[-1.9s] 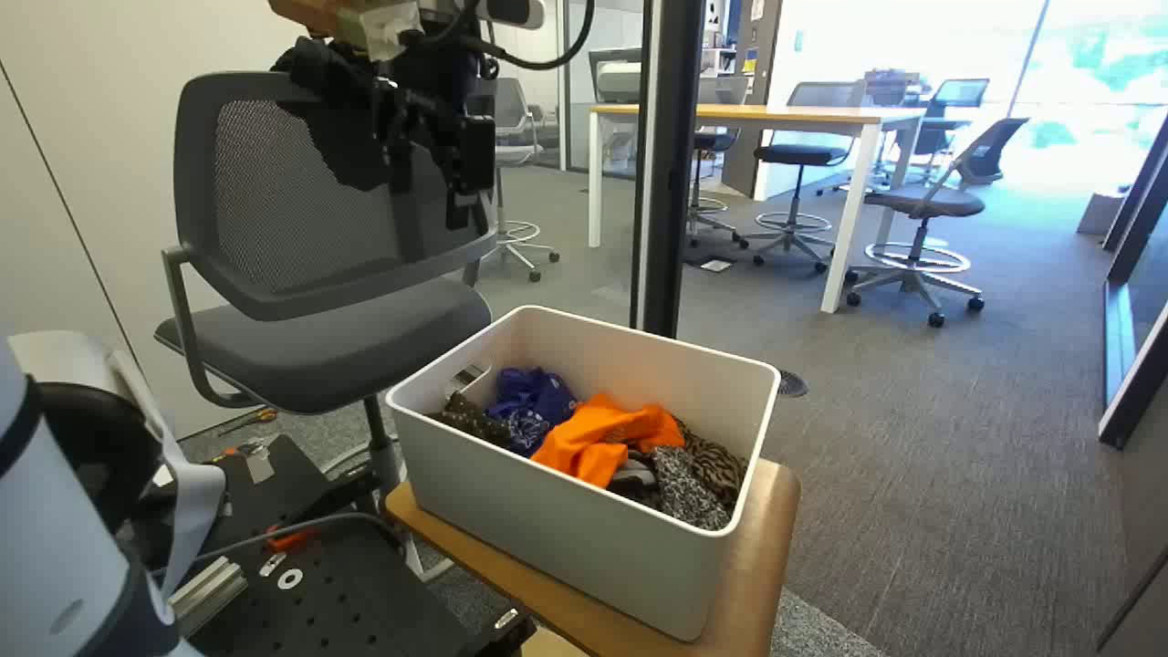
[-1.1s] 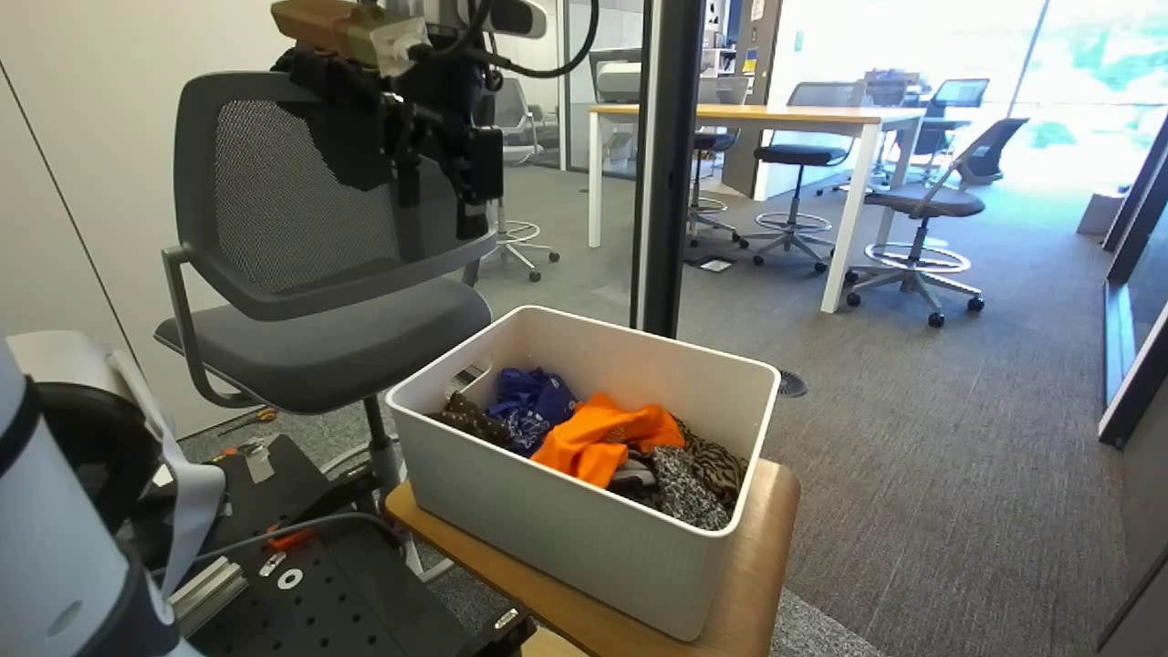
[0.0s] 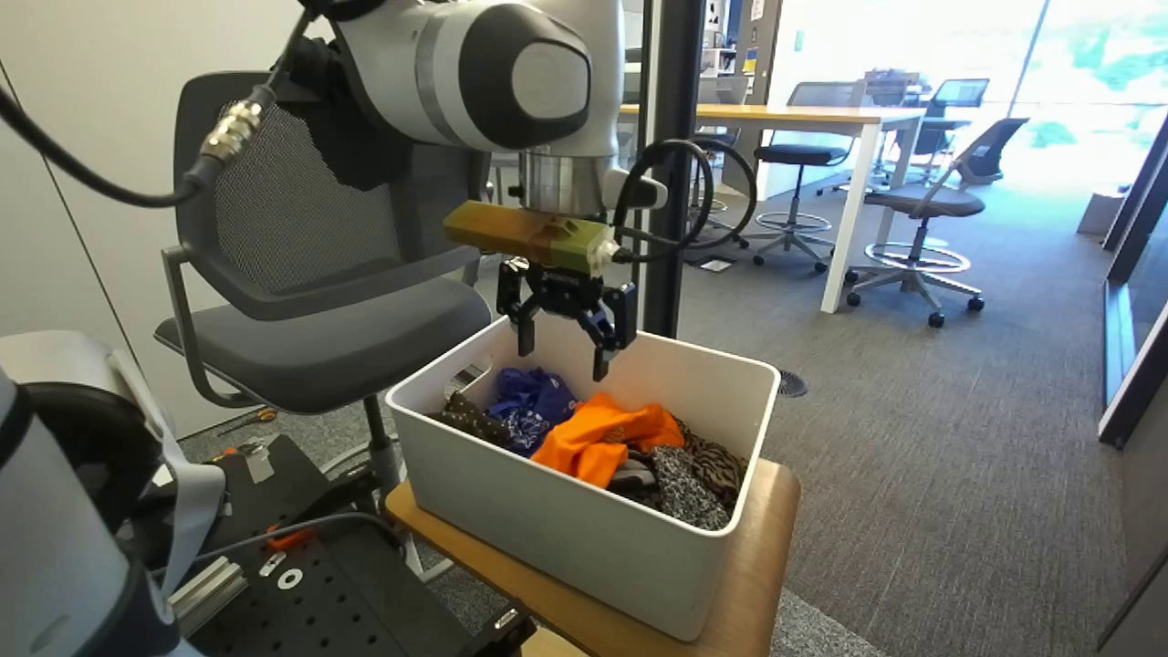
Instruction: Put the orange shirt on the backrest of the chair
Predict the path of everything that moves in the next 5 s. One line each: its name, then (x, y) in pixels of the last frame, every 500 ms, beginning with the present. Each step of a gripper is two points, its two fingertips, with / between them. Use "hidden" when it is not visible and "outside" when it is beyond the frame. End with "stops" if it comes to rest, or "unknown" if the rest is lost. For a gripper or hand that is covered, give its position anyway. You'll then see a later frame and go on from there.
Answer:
orange shirt: (604, 442) (604, 442) (604, 442) (604, 443) (606, 443) (608, 427) (610, 355) (595, 263) (550, 157) (519, 124) (487, 91)
gripper: (599, 376)/(529, 356) (608, 426)/(538, 404) (612, 457)/(542, 435) (604, 466)/(553, 449) (588, 464)/(577, 460) (587, 456)/(577, 452) (611, 360)/(601, 357) (594, 208)/(584, 207) (526, 81)/(517, 81) (459, 8)/(451, 9) (448, 19)/(444, 18)

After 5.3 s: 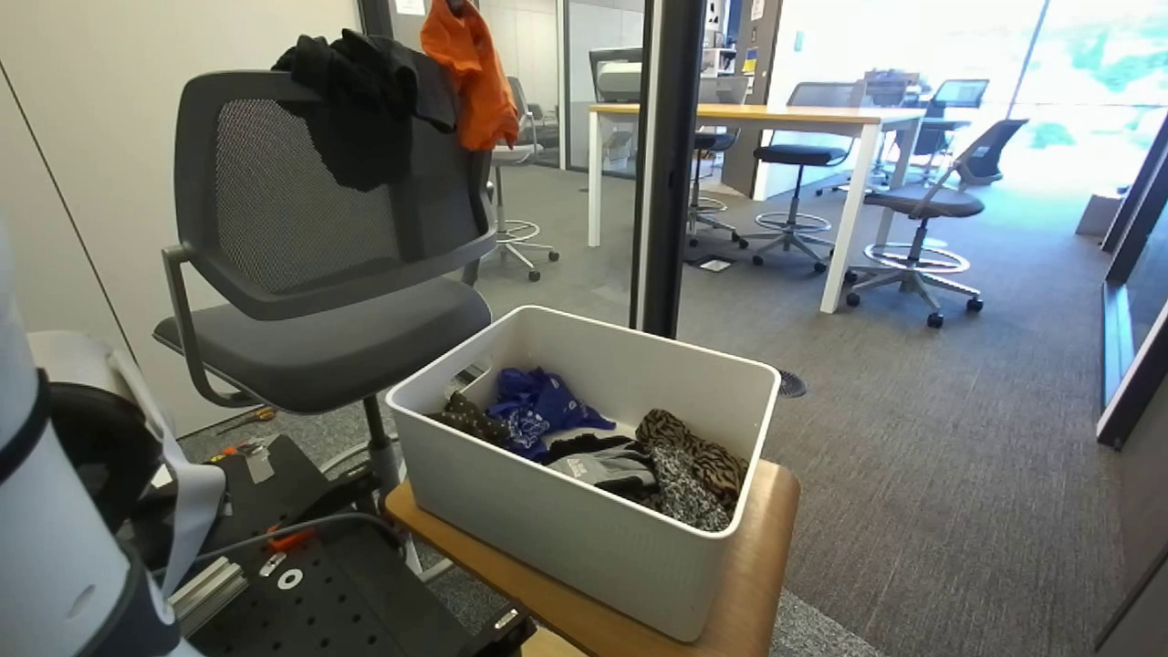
orange shirt: (471, 73) (473, 70) (475, 67) (482, 79) (491, 102) (472, 95) (471, 103) (468, 104) (464, 104) stops
black garment: (365, 102) (365, 102) (365, 102) (365, 102) (365, 102) (365, 102) (363, 102) (357, 102) (350, 102) (338, 102) (335, 102)
gripper: (456, 27)/(453, 26) outside outside (479, 38)/(478, 37) (466, 55)/(465, 54) (429, 48)/(428, 46) (424, 71)/(423, 70) (424, 79)/(419, 73) (423, 61)/(406, 52) (428, 5)/(399, 7) (476, 32)/(415, 42)

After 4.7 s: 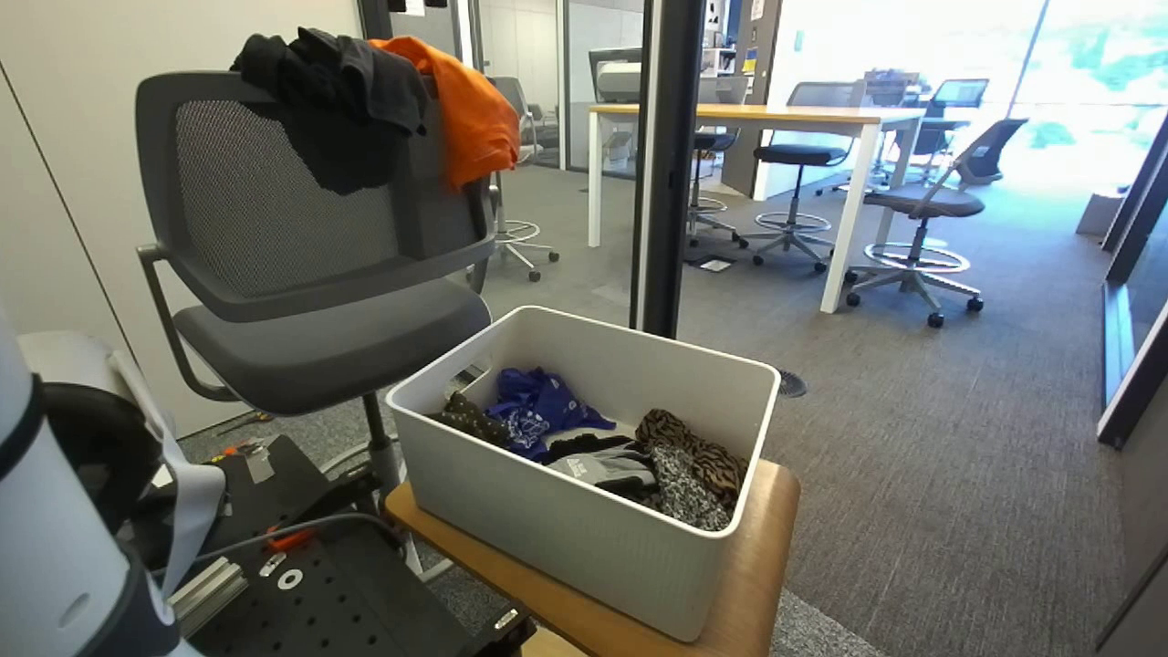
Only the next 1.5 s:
gripper: (439, 6)/(400, 12) (492, 41)/(419, 52) (503, 48)/(415, 57) (507, 62)/(417, 68)

